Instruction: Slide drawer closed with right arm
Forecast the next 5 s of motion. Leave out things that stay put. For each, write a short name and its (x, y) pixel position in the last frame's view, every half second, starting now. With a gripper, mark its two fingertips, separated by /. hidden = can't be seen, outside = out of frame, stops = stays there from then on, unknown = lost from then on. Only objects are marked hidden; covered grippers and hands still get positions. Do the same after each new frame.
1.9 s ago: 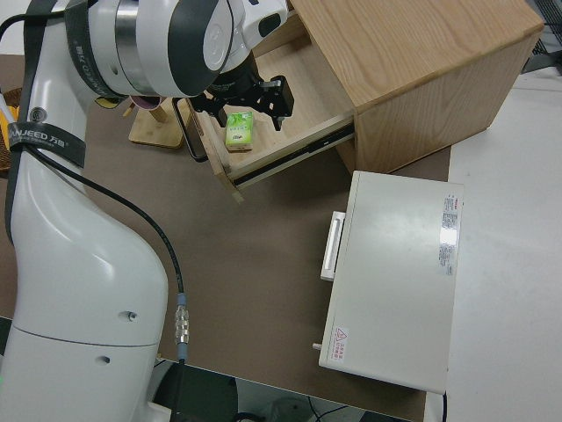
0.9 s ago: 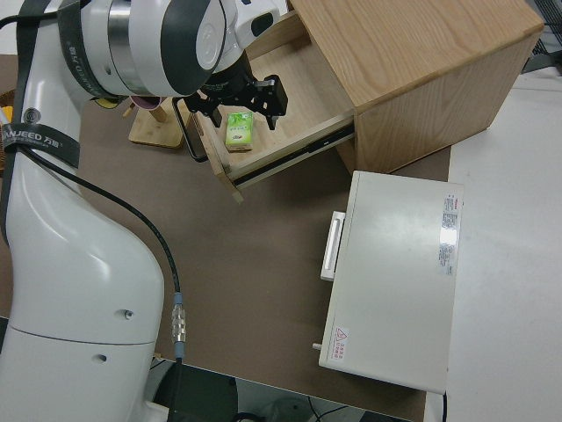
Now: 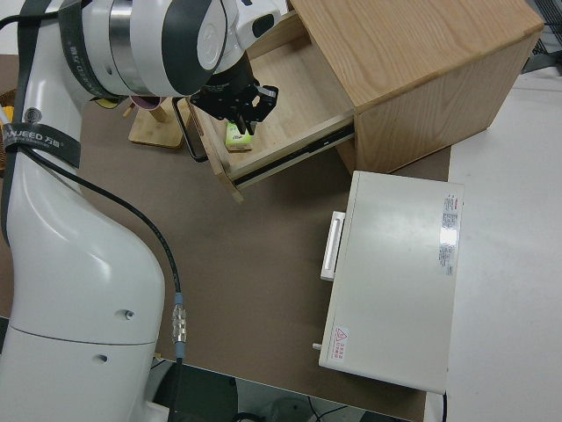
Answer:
wooden drawer with black handle: (260, 101) (260, 101) (260, 101) (260, 101) (260, 101) (260, 101) (260, 101) (260, 101) (262, 100) (267, 98) (271, 96)
small green packet: (239, 131) (239, 131) (239, 131) (239, 131) (239, 131) (239, 131) (239, 131) (239, 131) (241, 130) (246, 128) (250, 125)
black robot gripper: (243, 133)/(251, 134) (214, 137)/(220, 138) (185, 142)/(190, 142) (138, 147)/(142, 145) (117, 150)/(121, 147) (129, 151)/(133, 148) (142, 153)/(147, 150) (157, 155)/(162, 152) (170, 154)/(175, 151) (181, 151)/(186, 149) (193, 148)/(198, 146)

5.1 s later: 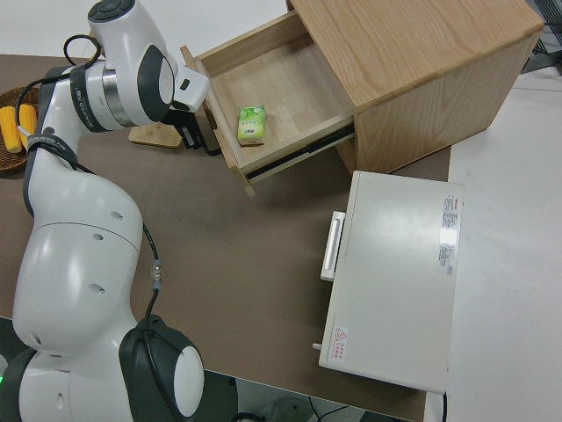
wooden drawer with black handle: (272, 95) (290, 87) (313, 77) (339, 65) (352, 59) (362, 54) (372, 49) stops
small green packet: (251, 125) (270, 117) (294, 106) (320, 93) hidden hidden hidden hidden hidden hidden hidden
black robot gripper: (196, 148)/(201, 145) (214, 140)/(219, 137) (242, 135)/(247, 132) (276, 132)/(281, 128) (292, 129)/(297, 126) (304, 127)/(309, 124) (315, 125)/(321, 121) (282, 124)/(287, 121) (249, 123)/(254, 121) (227, 135)/(232, 134) (217, 142)/(232, 142)

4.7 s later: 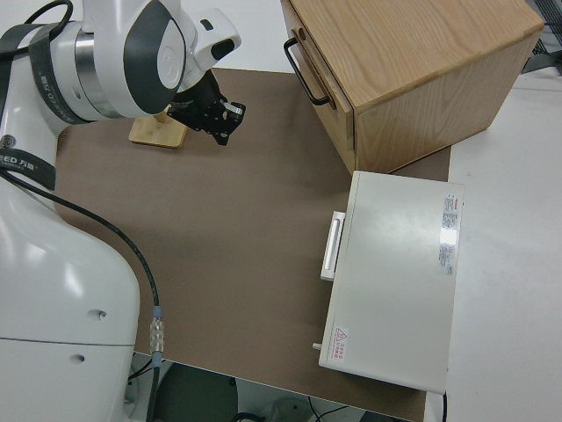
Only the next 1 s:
black robot gripper: (220, 144)/(225, 144) (213, 141)/(238, 140) (207, 138)/(252, 135)

